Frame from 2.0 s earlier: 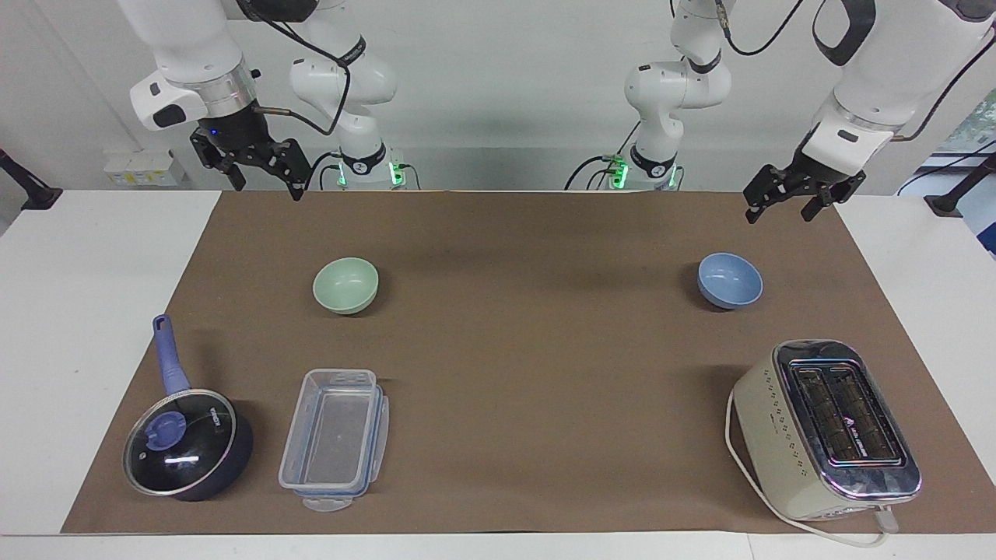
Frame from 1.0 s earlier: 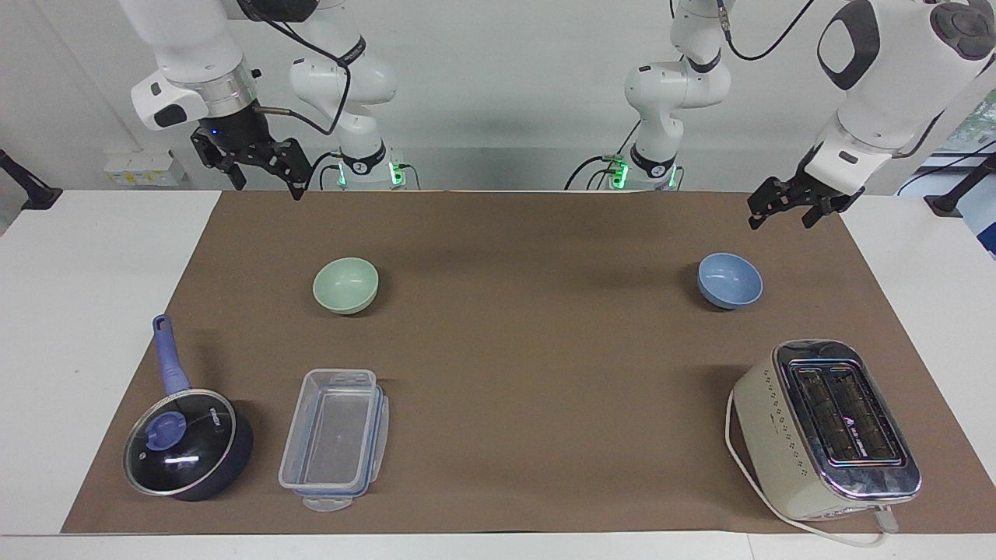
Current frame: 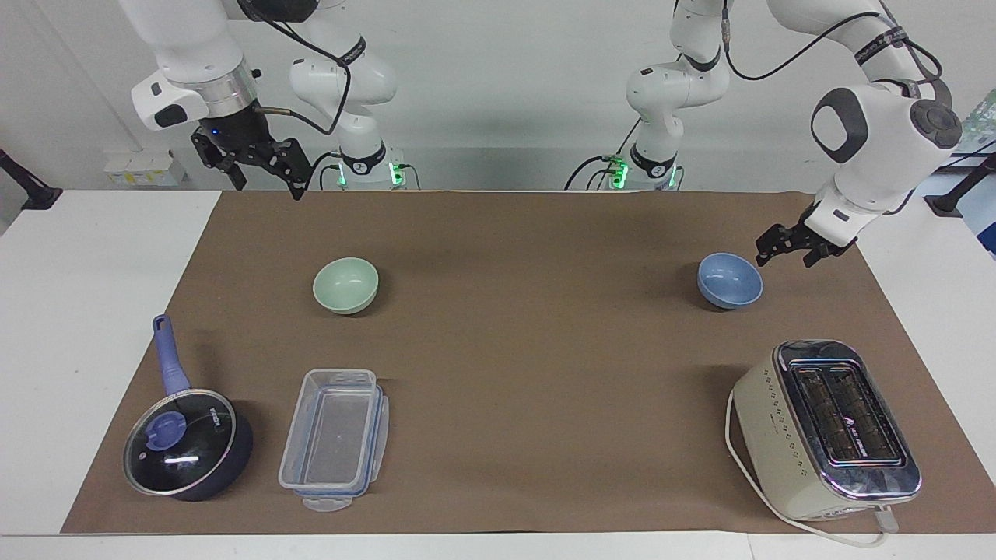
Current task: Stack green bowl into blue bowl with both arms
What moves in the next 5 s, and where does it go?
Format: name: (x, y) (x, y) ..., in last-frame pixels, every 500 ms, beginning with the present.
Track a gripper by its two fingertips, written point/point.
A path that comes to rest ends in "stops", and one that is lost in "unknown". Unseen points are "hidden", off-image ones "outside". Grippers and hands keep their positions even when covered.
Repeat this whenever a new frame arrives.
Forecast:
blue bowl: (730, 280) (730, 280) (730, 280) (725, 280) (729, 276) (712, 268) (634, 262) (568, 256) (532, 260) stops
robot's left gripper: (763, 262)/(806, 263) (752, 277)/(792, 277) (741, 281)/(768, 281) (750, 282)/(752, 282) (757, 278)/(759, 278) (741, 270)/(743, 270) (663, 266)/(665, 266) (592, 260)/(594, 260) (554, 263)/(556, 263) (542, 262)/(570, 263) (597, 271)/(637, 269)

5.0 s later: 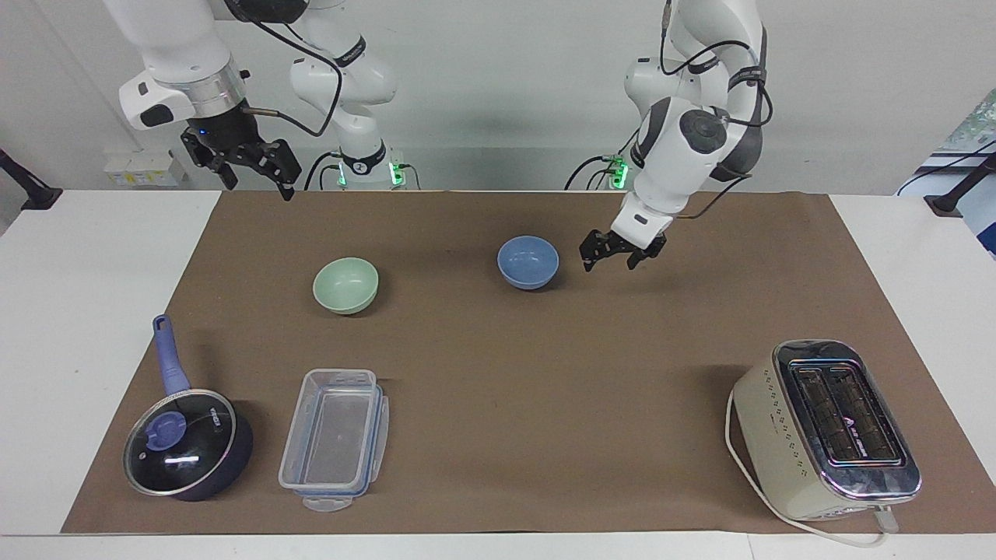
green bowl: (346, 286) (346, 286) (346, 286) (346, 286) (346, 286) (346, 286) (346, 286) (346, 285) (352, 270) (427, 247) (494, 232)
robot's left gripper: (590, 270)/(630, 268) (681, 272)/(726, 268) (738, 255)/(787, 253) (749, 234)/(800, 232) stops
robot's right gripper: (234, 185)/(287, 196) (235, 186)/(288, 196) (235, 198)/(288, 205) (250, 232)/(300, 236) (270, 268)/(314, 267) (284, 286)/(325, 283) (297, 294)/(333, 286) (315, 292)/(322, 290) (324, 280)/(325, 279) (394, 258)/(396, 257) (462, 241)/(464, 240)

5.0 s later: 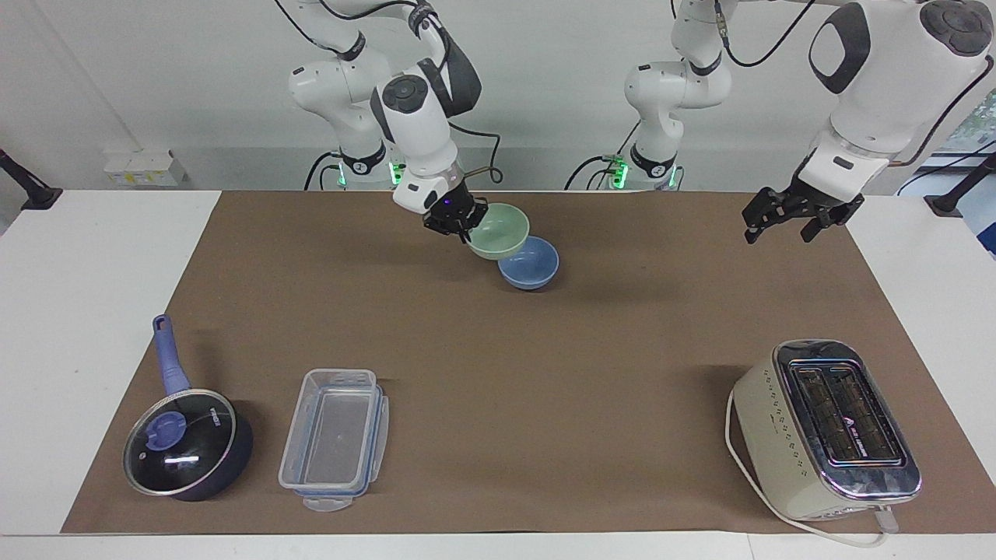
green bowl: (496, 232) (517, 243) (529, 250) (530, 255) stops
robot's right gripper: (465, 241)/(467, 240) (493, 253)/(494, 253) (498, 255)/(500, 254) (501, 263)/(502, 263) (491, 265)/(513, 260) (457, 260)/(494, 255) (354, 256)/(399, 260) (260, 195)/(311, 203) (242, 190)/(296, 201) (250, 185)/(304, 196) (252, 186)/(306, 196)

